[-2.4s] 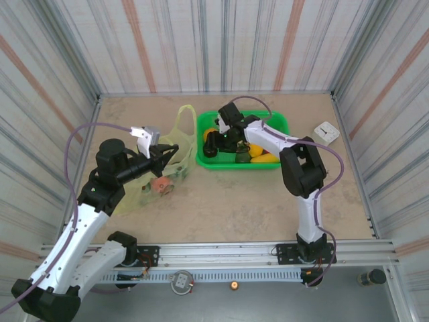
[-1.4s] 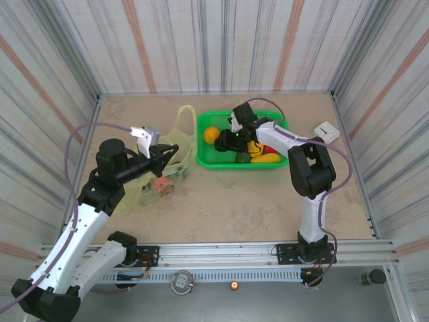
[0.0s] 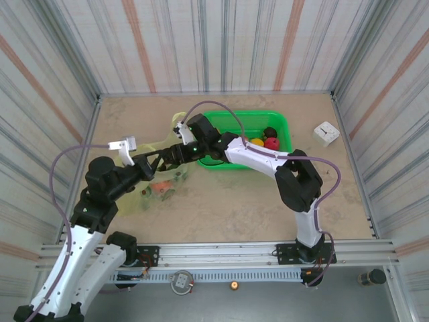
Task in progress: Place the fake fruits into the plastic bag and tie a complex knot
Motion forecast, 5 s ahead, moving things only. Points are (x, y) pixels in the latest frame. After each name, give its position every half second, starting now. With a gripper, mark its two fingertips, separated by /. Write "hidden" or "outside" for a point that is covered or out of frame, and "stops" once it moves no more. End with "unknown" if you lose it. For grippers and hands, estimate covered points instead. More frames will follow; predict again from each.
yellow-green plastic bag: (157, 171) (163, 167) (168, 163) (174, 160) stops
dark brown fruit: (168, 159) (172, 159) (176, 158) (180, 158) stops
red-orange peach: (161, 187) (167, 184) (173, 181) (180, 178) stops
robot's left gripper: (162, 152)/(162, 152) (157, 154)/(157, 154) (166, 150)/(166, 150) (184, 154)/(184, 154) (193, 150)/(193, 150) (187, 145)/(187, 146) (185, 146)/(185, 146) (189, 143)/(190, 143) stops
robot's right gripper: (163, 160)/(174, 158) (167, 159)/(178, 157) (179, 145)/(186, 143) (197, 143)/(206, 141) (196, 149)/(206, 148) (198, 159)/(207, 157) (209, 163)/(217, 160) (249, 140)/(263, 142) (252, 140)/(267, 144) (249, 144)/(262, 147) (253, 133)/(266, 137)

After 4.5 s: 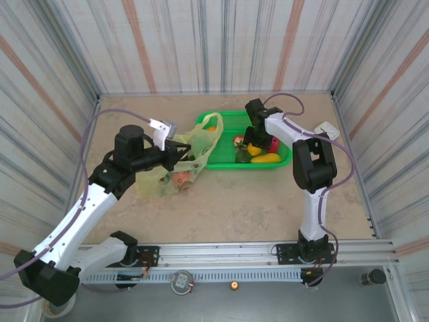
green plastic basket: (244, 140) (244, 140) (244, 140) (244, 140) (244, 140) (244, 140) (244, 140) (244, 140) (244, 140) (241, 124) (239, 110)
yellow lemon-like fruit: (254, 148) (258, 140) (229, 148) (199, 156) (189, 162) (180, 169) (170, 181) (162, 193) stops
orange: (211, 134) (211, 134) (211, 134) (211, 134) hidden hidden hidden (212, 135) (212, 135) (211, 120) (210, 107)
red apple: (272, 144) (271, 145) (271, 144) (271, 144) (271, 143) (271, 143) (271, 143) (271, 143) (271, 143) (268, 128) (266, 115)
strawberry: (239, 141) (240, 141) (240, 141) (240, 141) hidden hidden hidden (240, 141) (240, 141) (238, 126) (236, 113)
dark green avocado: (243, 157) (243, 157) hidden hidden hidden (243, 157) hidden hidden (242, 157) (240, 138) hidden
dark purple fruit: hidden hidden hidden (269, 131) (269, 131) (269, 131) (269, 131) (269, 131) (269, 131) (266, 117) (264, 105)
robot's left gripper: (190, 147)/(190, 147) (189, 146)/(189, 146) (187, 145)/(187, 145) (176, 153)/(176, 153) (175, 156)/(175, 156) (175, 154)/(175, 154) (173, 151)/(173, 151) (174, 149)/(174, 149) (170, 148)/(170, 148) stops
robot's right gripper: (249, 144)/(262, 147) (253, 134)/(265, 138) (242, 142)/(252, 144) (198, 158)/(207, 155) (182, 135)/(193, 134) (174, 144)/(190, 141) (190, 144)/(196, 141) (208, 171)/(214, 167) (234, 176)/(244, 175) (236, 155)/(255, 155) (232, 127)/(251, 130)

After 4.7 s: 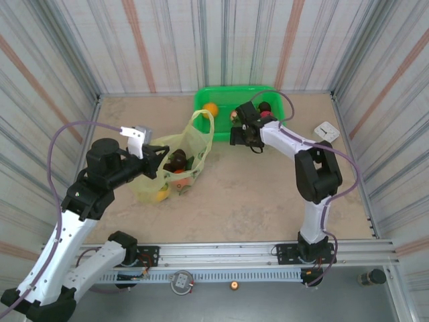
yellow-green plastic bag: (174, 160) (174, 161) (174, 161) (174, 161) (203, 143) (225, 134) (229, 139) (233, 144) (235, 147) (237, 151) (238, 152)
green plastic basket: (239, 113) (239, 108) (239, 103) stops
dark brown fruit: (179, 156) (179, 156) (179, 156) (179, 156) hidden hidden hidden hidden hidden hidden (247, 154)
yellow lemon-like fruit: (162, 193) (162, 193) (162, 193) (162, 193) (193, 172) (215, 161) (215, 165) (217, 170) (219, 173) (221, 177) (223, 179)
orange: (210, 110) (210, 105) (211, 99) stops
red apple: (266, 117) (266, 113) (266, 108) hidden (265, 107) stops
strawberry: (236, 116) (237, 111) (237, 106) (237, 104) hidden hidden hidden (237, 104) stops
dark green avocado: (238, 125) hidden hidden hidden hidden hidden hidden (238, 114) stops
dark purple fruit: (264, 107) (264, 103) (264, 98) hidden (264, 97) stops
red-orange peach: (180, 178) (180, 178) (180, 178) (180, 178) (210, 164) (230, 159) (230, 166) (231, 171) (234, 174) (237, 177) (239, 178)
robot's left gripper: (168, 149)/(168, 149) (170, 149)/(170, 149) (168, 152)/(168, 152) (168, 155)/(168, 155) (165, 129)/(165, 129) (192, 105)/(192, 105) (195, 107)/(195, 107) (199, 111)/(199, 111) (196, 123)/(202, 128) (203, 140)/(216, 164) (198, 119)/(218, 137)
robot's right gripper: (233, 140)/(253, 142) (235, 125)/(252, 128) (224, 129)/(234, 119) (201, 119)/(207, 108) (226, 77)/(226, 77) (276, 84)/(276, 84) (283, 89)/(283, 89) (283, 90)/(284, 90) (276, 91)/(276, 91) stops

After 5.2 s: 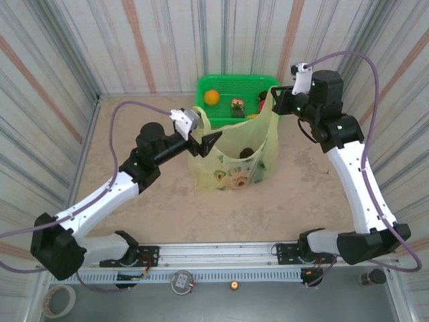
robot's left gripper: (203, 116)/(220, 133) (212, 120)/(217, 125) (221, 128)/(221, 128) (222, 133)/(222, 133) (224, 135)/(224, 136) (226, 136)/(226, 137) (222, 129)/(229, 137) (227, 127)/(233, 133) (228, 135)/(229, 137) (223, 134)/(223, 134) (226, 136)/(226, 136)
robot's right gripper: (273, 91)/(273, 91) (274, 91)/(274, 91) (267, 87)/(277, 83) (217, 114)/(222, 108) (209, 121)/(212, 117) (213, 113)/(213, 113) (224, 104)/(224, 104) (217, 107)/(217, 107) (221, 107)/(221, 107) (237, 110)/(237, 110) (242, 113)/(242, 113)

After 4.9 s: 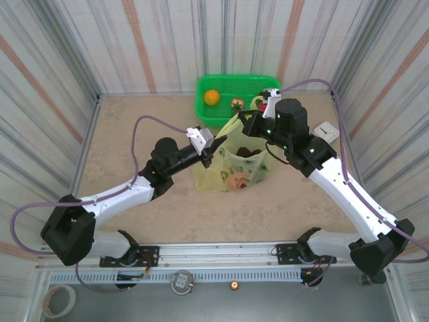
yellow-green plastic bag: (235, 154) (229, 152) (228, 152) (228, 151) (227, 149) (224, 152) (224, 157) (225, 162) (225, 158) (225, 162) (223, 164)
dark brown fruit: (243, 154) hidden hidden hidden hidden (234, 160) hidden hidden hidden hidden (235, 170)
yellow lemon-like fruit: (226, 178) (218, 175) (214, 174) (214, 174) (215, 173) (212, 175) (212, 180) (213, 186) (210, 182) (209, 181) (206, 180)
red-orange peach: (238, 180) (229, 179) (225, 178) (225, 178) (226, 178) (221, 180) (220, 185) (222, 193) (222, 188) (220, 187) (216, 187)
robot's left gripper: (225, 137)/(226, 137) (214, 131)/(214, 131) (211, 130)/(211, 130) (211, 131)/(211, 131) (211, 132)/(211, 132) (211, 132)/(211, 132) (209, 130)/(209, 130) stops
robot's right gripper: (241, 113)/(241, 113) (237, 103)/(249, 103) (266, 125)/(283, 114) (254, 118)/(268, 107) (240, 98)/(243, 95) (232, 112)/(233, 111) (245, 119)/(253, 111) (246, 109)/(250, 105) (243, 110)/(251, 103) (246, 112)/(258, 103) (249, 118)/(260, 111)

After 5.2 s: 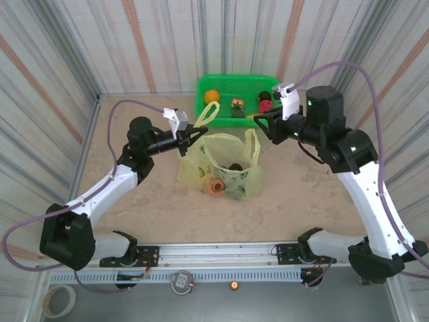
yellow-green plastic bag: (221, 164) (222, 163) (225, 162) (229, 160) (227, 158) (224, 156) (222, 154) (221, 154) (220, 152) (219, 153) (216, 158)
robot's right gripper: (255, 119)/(264, 114) (248, 142)/(260, 139) (259, 122)/(260, 122) (276, 113)/(277, 113) (267, 107)/(267, 107) (244, 107)/(268, 112) (259, 131)/(276, 113) (249, 134)/(256, 116) (237, 123)/(241, 113) (231, 120)/(231, 120) (228, 134)/(228, 134)

